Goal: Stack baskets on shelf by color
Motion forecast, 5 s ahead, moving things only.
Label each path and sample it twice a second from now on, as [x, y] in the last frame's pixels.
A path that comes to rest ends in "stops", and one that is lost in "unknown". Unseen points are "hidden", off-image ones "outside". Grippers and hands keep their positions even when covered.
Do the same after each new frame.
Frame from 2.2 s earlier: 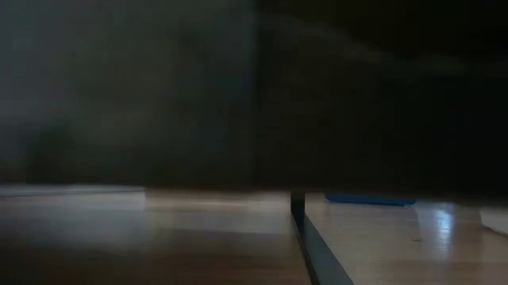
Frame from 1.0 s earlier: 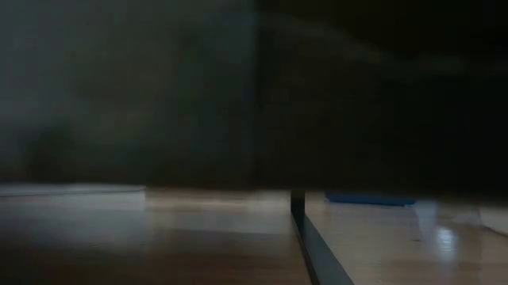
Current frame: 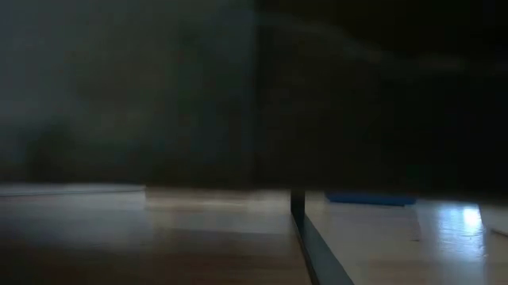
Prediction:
brown basket: hidden hidden hidden [228, 176] [228, 176] [228, 176] [228, 176] [228, 176] [228, 176] [228, 176] [245, 177]

